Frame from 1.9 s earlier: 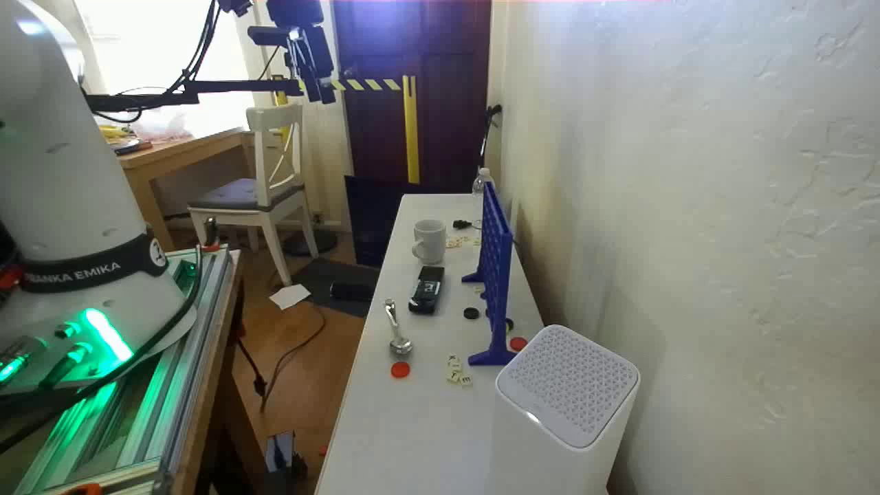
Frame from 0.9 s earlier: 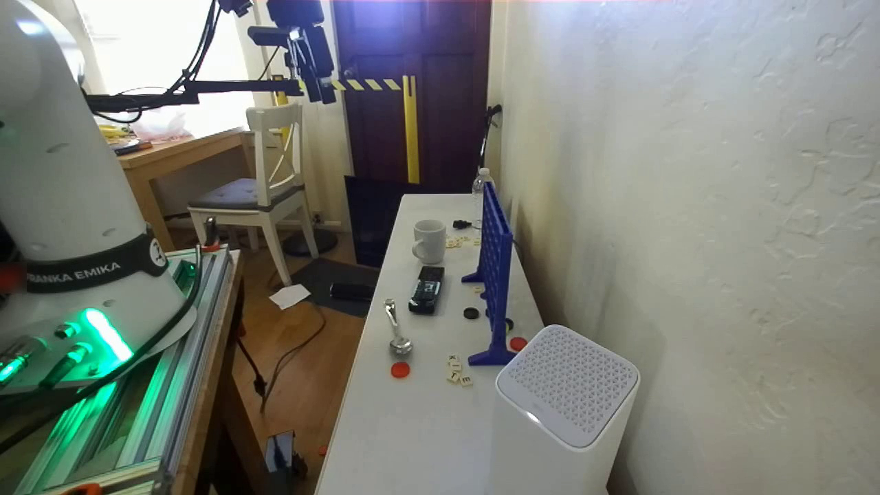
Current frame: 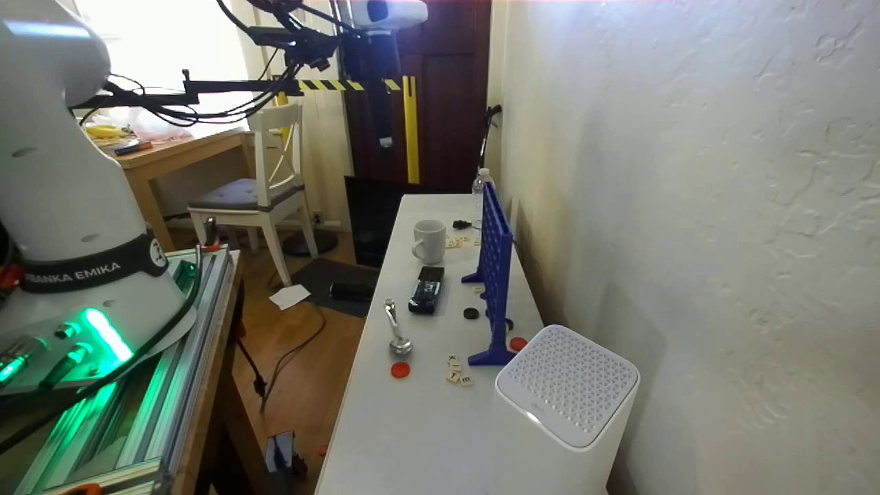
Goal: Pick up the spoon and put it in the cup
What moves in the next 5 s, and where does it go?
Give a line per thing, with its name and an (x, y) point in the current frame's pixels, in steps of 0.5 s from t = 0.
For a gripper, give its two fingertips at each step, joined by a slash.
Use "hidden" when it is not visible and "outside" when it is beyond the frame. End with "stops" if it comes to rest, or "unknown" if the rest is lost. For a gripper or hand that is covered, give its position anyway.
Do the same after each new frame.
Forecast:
gripper: (391, 161)/(391, 154) (421, 192)/(408, 178) (428, 223)/(395, 207) (429, 224)/(392, 210) (416, 264)/(371, 255) (393, 306)/(347, 297) (388, 312)/(343, 303) (392, 303)/(346, 301) (402, 305)/(358, 307) (411, 313)/(371, 317) (405, 322)/(387, 324)

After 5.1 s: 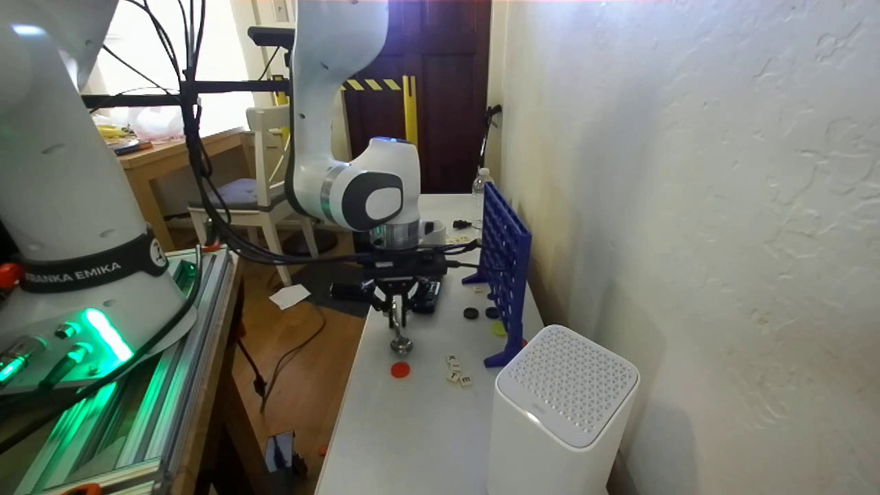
metal spoon: (399, 331) (373, 285) (348, 239) (343, 192) (378, 164) (405, 162) (410, 161) (415, 161) (424, 171) (434, 181) (441, 192)
gripper: (404, 323)/(391, 324) (372, 326)/(368, 326) (344, 254)/(340, 254) (336, 181)/(333, 181) (387, 149)/(383, 150) (403, 155)/(400, 154) (409, 161)/(405, 161) (414, 162)/(411, 161) (430, 163)/(427, 163) (442, 179)/(439, 178) (442, 189)/(438, 189)

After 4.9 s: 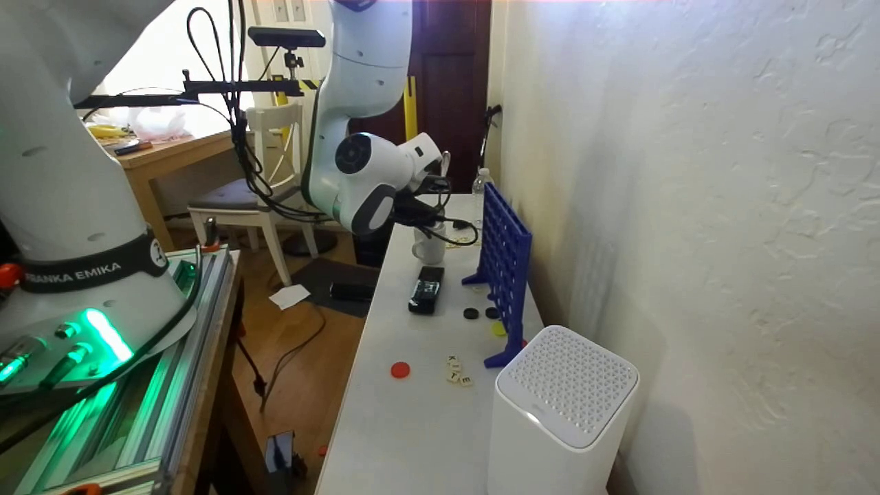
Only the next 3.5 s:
metal spoon: (441, 188) (438, 201) (434, 208) (432, 216) (431, 223) stops
gripper: (442, 187)/(439, 187) (439, 202)/(436, 202) (434, 208)/(430, 208) (432, 216)/(429, 216) (432, 221)/(428, 221) (436, 215)/(417, 212) (432, 190)/(400, 189) (427, 181)/(395, 180)

